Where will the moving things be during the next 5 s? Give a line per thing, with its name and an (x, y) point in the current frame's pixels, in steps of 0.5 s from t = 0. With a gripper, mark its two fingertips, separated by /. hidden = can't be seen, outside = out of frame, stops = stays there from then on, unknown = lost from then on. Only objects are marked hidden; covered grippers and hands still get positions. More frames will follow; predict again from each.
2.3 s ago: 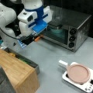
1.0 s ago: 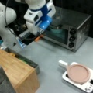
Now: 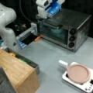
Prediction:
oven door: (53, 32) (53, 32) (53, 32) (53, 32) (53, 32) (53, 32) (53, 32) (52, 33) (51, 33) (50, 34) (47, 38)
gripper: (50, 18)/(59, 11) (54, 16)/(62, 9) (54, 17)/(62, 10) (54, 17)/(62, 10) (54, 18)/(62, 11) (54, 18)/(62, 11) (55, 18)/(62, 11) (54, 23)/(60, 16) (53, 27)/(59, 19) (51, 29)/(57, 21) (46, 37)/(51, 28)

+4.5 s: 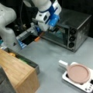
oven door: (50, 34) (47, 38) (46, 39) (45, 41) (45, 42) (44, 43) (44, 45) (44, 47) stops
gripper: (51, 29)/(57, 21) (46, 37)/(51, 28) (46, 39)/(51, 30) (47, 42)/(51, 33) (45, 44)/(50, 35) (43, 44)/(48, 34) (40, 40)/(47, 31) (41, 37)/(48, 29) (42, 37)/(48, 28) (43, 35)/(50, 28) (44, 41)/(52, 34)

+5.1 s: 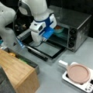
gripper: (44, 42)/(51, 35) (39, 45)/(45, 36) (38, 46)/(42, 37) (38, 47)/(40, 37) (41, 46)/(39, 36) (44, 44)/(40, 35) (47, 41)/(42, 32) (48, 41)/(44, 33) (49, 40)/(44, 32) (49, 39)/(44, 31) (50, 39)/(45, 32)

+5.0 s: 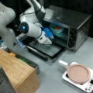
gripper: (50, 39)/(45, 32) (50, 39)/(46, 32) (50, 39)/(46, 31) (49, 38)/(44, 30) (49, 36)/(45, 29) (49, 35)/(45, 28) (50, 36)/(45, 28) (49, 36)/(45, 29) (50, 36)/(45, 29) (49, 34)/(47, 30) (49, 33)/(48, 31)

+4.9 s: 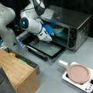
metal oven tray: (59, 31) (58, 32) (56, 34) (53, 36) (52, 37) (52, 37) (52, 37) (52, 38) stops
teal bowl: (57, 28) (56, 29) (53, 31) (51, 33) (50, 33) (50, 34) (49, 34) (49, 34) stops
orange toy carrot: (58, 28) (57, 28) (54, 31) (52, 33) (51, 34) (51, 34) (50, 35) (50, 36) (50, 36) stops
gripper: (49, 33)/(48, 31) (48, 34)/(47, 32) (43, 38)/(42, 36) (41, 40)/(40, 38) (41, 40)/(40, 38) (41, 40)/(40, 38) (41, 40)/(41, 38) (43, 43)/(40, 37) (44, 44)/(40, 36) stops

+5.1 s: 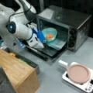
gripper: (44, 44)/(40, 35) (43, 44)/(40, 36) (41, 44)/(38, 35) (40, 41)/(37, 33) (40, 39)/(38, 30) (41, 39)/(40, 30) (44, 39)/(44, 30) (46, 40)/(45, 30) (47, 41)/(47, 31) (47, 41)/(47, 31) (46, 41)/(46, 32)

